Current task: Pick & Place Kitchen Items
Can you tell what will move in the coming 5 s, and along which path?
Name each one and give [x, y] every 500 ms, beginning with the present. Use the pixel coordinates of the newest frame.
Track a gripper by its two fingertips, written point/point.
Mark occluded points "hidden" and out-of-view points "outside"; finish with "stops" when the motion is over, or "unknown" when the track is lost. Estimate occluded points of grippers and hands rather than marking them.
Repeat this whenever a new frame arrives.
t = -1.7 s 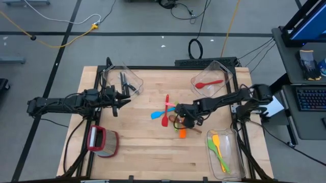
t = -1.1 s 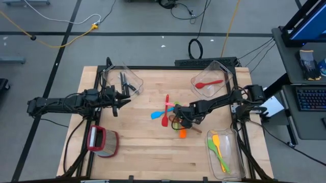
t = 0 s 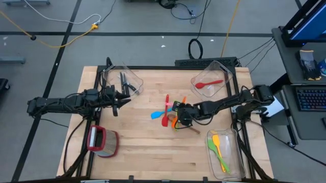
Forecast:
orange spatula: [179, 113] [170, 99] [168, 87] [168, 89] [170, 99] [181, 105] [183, 105] [177, 106] [172, 107] [167, 101] [176, 92]
robot's right gripper: [179, 105]/[179, 105] [172, 91]/[172, 90] [167, 82]/[168, 82] [160, 93]/[160, 93] [170, 110]/[169, 109] [181, 115]/[180, 115] [182, 114]/[181, 114] [178, 116]/[177, 116] [167, 110]/[167, 110] [167, 96]/[167, 95] [181, 86]/[181, 86]

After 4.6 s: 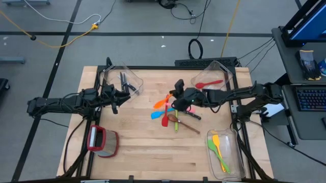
orange spatula: [166, 100] [178, 90] [188, 94] [203, 109] [214, 128] [224, 140] [232, 146] [237, 151] [231, 152] [225, 153] [222, 152]
robot's right gripper: [170, 92]/[170, 92] [183, 87]/[183, 86] [190, 96]/[191, 95] [202, 115]/[202, 115] [222, 132]/[222, 132] [232, 139]/[231, 138] [240, 144]/[240, 143] [245, 155]/[245, 154] [240, 156]/[241, 156] [229, 159]/[229, 159] [225, 158]/[226, 158]

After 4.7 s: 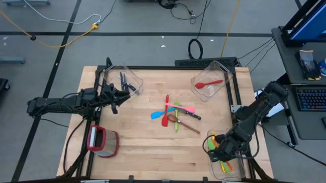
orange spatula: [222, 153] [221, 151] [219, 152] [215, 152] stops
robot's left gripper: [130, 93]/[131, 96] [130, 92]/[131, 96] [130, 92]/[131, 96] [130, 92]/[131, 96] [130, 93]/[130, 97] [130, 94]/[131, 98] [129, 92]/[129, 96] [132, 92]/[132, 95] [138, 91]/[139, 95] [151, 92]/[152, 96] [163, 96]/[164, 100]
robot's right gripper: [225, 162]/[225, 162] [223, 156]/[224, 155] [221, 156]/[223, 156] [220, 159]/[223, 158] [228, 175]/[229, 175] [217, 167]/[217, 167] [199, 143]/[199, 143] [192, 122]/[192, 122] [201, 108]/[201, 108] [205, 109]/[205, 109] [203, 112]/[203, 112]

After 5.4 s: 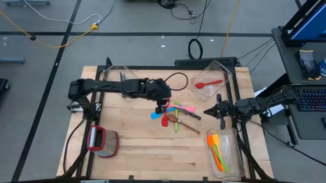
robot's left gripper: [169, 96]/[169, 100] [168, 92]/[166, 95] [169, 97]/[166, 99] [169, 99]/[166, 101] [168, 99]/[165, 100] [169, 101]/[165, 102] [169, 102]/[165, 103] [170, 99]/[166, 100] [171, 89]/[168, 91] [165, 89]/[164, 93] [164, 110]/[162, 114]

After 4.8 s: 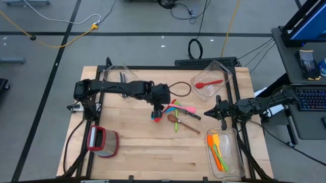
robot's left gripper: [164, 103]/[164, 107] [164, 113]/[161, 116] [164, 109]/[162, 113] [164, 112]/[164, 116] [164, 112]/[166, 115] [163, 115]/[165, 118] [161, 114]/[163, 118] [160, 114]/[162, 118] [160, 114]/[162, 117] [162, 114]/[164, 118] [163, 114]/[165, 117]

